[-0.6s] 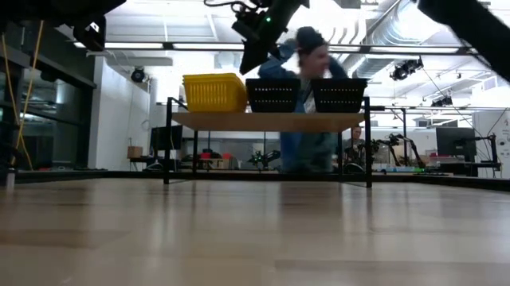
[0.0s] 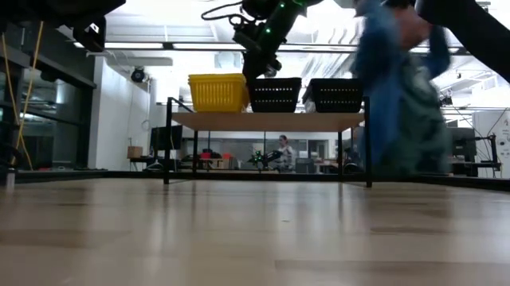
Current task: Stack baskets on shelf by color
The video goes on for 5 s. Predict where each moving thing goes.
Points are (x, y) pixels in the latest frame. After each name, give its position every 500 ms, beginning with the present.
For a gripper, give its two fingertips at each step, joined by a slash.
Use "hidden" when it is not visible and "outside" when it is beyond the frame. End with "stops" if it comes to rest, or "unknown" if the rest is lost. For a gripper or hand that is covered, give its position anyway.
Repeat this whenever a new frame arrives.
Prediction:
robot's left gripper: outside outside outside outside outside (129, 0)/(129, 0) (134, 9)/(134, 9) stops
robot's right gripper: (243, 86)/(243, 86) (259, 87)/(259, 87) (256, 89)/(256, 89) (254, 89)/(254, 89) (249, 83)/(249, 83) (294, 51)/(294, 51) (366, 51)/(366, 51) (374, 61)/(374, 61) (395, 55)/(395, 55) (407, 51)/(407, 51) (401, 68)/(401, 68)

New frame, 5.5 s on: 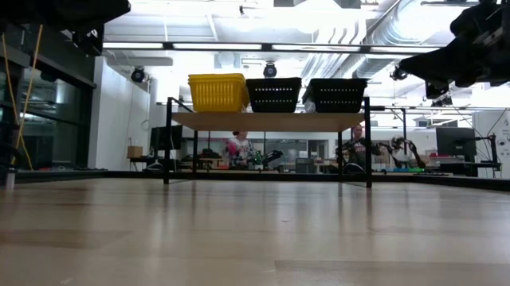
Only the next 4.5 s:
robot's left gripper: (133, 7)/(133, 7) (133, 9)/(133, 9) (162, 49)/(162, 49) (137, 51)/(137, 51) (128, 51)/(128, 51) (119, 56)/(119, 56) stops

